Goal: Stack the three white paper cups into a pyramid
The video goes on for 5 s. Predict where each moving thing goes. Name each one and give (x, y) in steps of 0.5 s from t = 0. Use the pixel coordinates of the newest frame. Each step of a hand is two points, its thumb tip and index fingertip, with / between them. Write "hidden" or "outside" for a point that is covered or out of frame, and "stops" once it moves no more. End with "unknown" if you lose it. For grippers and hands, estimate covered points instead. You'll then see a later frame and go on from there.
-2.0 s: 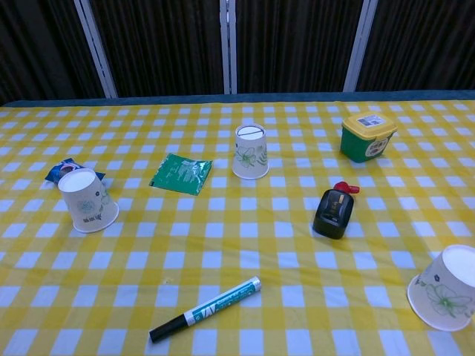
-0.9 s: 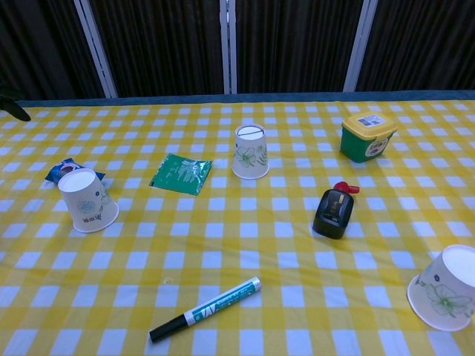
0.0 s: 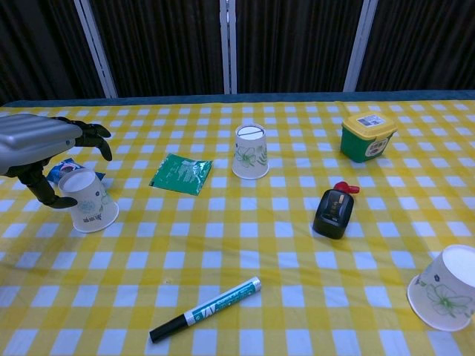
white paper cup with blue flower print: (88, 200) (88, 200) (103, 179) (148, 145) (187, 131) (216, 145) (231, 154) stops
white paper cup with black line on its base: (250, 151) (250, 151) (250, 151) (250, 151) (250, 151) (259, 151) (268, 150) stops
left robot hand: (77, 202)/(110, 159) (73, 205)/(94, 177) (89, 182)/(109, 156) (136, 145)/(154, 122) (177, 131)/(194, 110) (208, 144)/(223, 124) (224, 153)/(237, 132) (215, 146)/(241, 100) (151, 132)/(181, 66) outside outside

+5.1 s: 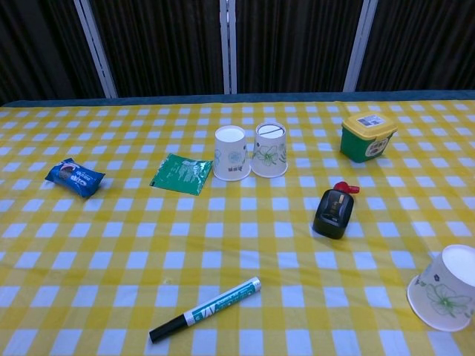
white paper cup with green flower print: (448, 288) (449, 290) (451, 290) (425, 237) (354, 145) (266, 110) (242, 102) (245, 112) (252, 112) (255, 113) (254, 116)
right robot hand: outside (474, 291)/(446, 240) (474, 289)/(456, 251) (460, 239)/(435, 202) (379, 146)/(363, 110) (283, 108)/(272, 78) (256, 99)/(250, 72) (257, 110)/(251, 84) (264, 109)/(258, 82) (273, 106)/(261, 72) (321, 106)/(299, 58)

